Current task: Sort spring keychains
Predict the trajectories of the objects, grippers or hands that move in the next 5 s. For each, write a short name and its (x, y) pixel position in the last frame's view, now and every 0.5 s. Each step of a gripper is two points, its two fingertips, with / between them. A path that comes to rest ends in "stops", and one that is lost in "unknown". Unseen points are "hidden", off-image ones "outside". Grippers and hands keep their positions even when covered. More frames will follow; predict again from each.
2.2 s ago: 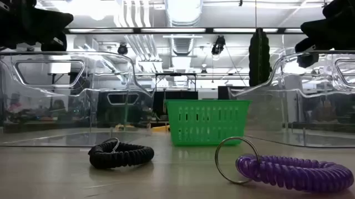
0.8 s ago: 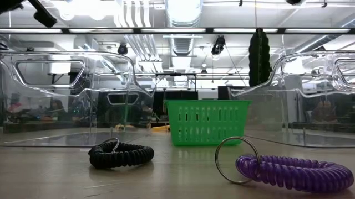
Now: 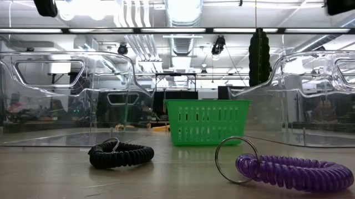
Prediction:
black spring keychain: (129, 130) (129, 130) (129, 130) (129, 130) (129, 130) (129, 126) (128, 95) (123, 78) (118, 62) (113, 52) (104, 84)
robot's left gripper: outside (114, 30)/(121, 20) (127, 68)/(135, 64) (122, 107)/(130, 106) (118, 124)/(125, 124) (121, 126)/(122, 126) (129, 94)/(129, 94) (122, 44)/(122, 44) (119, 23)/(119, 23) (114, 54)/(114, 54) (92, 102)/(92, 102)

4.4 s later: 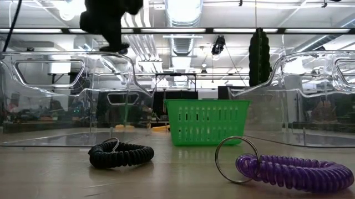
black spring keychain: (114, 48) (105, 80) (95, 112) (90, 132) stops
robot's left gripper: (117, 47)/(117, 47) (94, 96)/(94, 96) (93, 109)/(95, 109) (113, 65)/(119, 57) (139, 9)/outside outside outside (121, 83)/(103, 59) outside (130, 62)/(82, 54) (113, 135)/(65, 145)

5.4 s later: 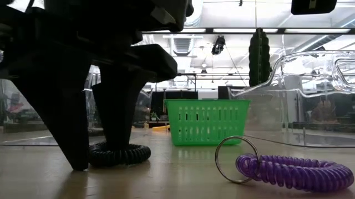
black spring keychain: (118, 154) (132, 117) hidden hidden hidden (87, 128) stops
robot's left gripper: (113, 151)/(82, 160) (123, 98)/(123, 98) outside (114, 23)/(114, 23) (83, 93)/(83, 93) (87, 116)/(88, 115) (122, 43)/(126, 35) outside (157, 7)/outside (178, 52)/(181, 47) (179, 99)/(180, 98)
robot's right gripper: outside outside outside outside outside outside outside (218, 7)/(219, 12) outside outside outside

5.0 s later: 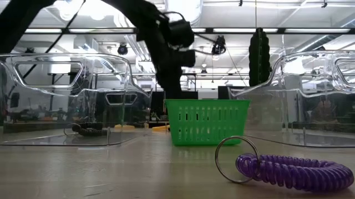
black spring keychain: hidden hidden hidden hidden hidden (164, 70) (121, 59) (89, 111) (100, 122) (103, 124) (103, 124)
robot's left gripper: (179, 99)/(180, 98) (176, 118)/(177, 118) (175, 125)/(176, 126) (175, 127)/(176, 127) (181, 107)/(181, 107) (170, 51)/(170, 51) (119, 46)/(119, 46) (90, 102)/(90, 102) (110, 88)/(112, 82) (140, 46)/(143, 35) (160, 6)/outside

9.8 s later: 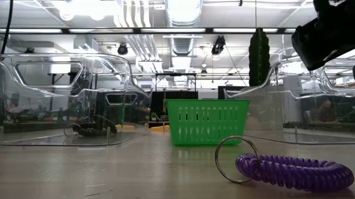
purple spring keychain: hidden (338, 3) (279, 31) (271, 72) (290, 106) (296, 121) (297, 130) stops
robot's right gripper: outside outside (257, 5)/(257, 5) (267, 71)/(267, 71) (293, 102)/(293, 102) (289, 100)/(292, 98) (235, 2)/(244, 18) outside outside outside/(332, 20) (336, 6)/outside

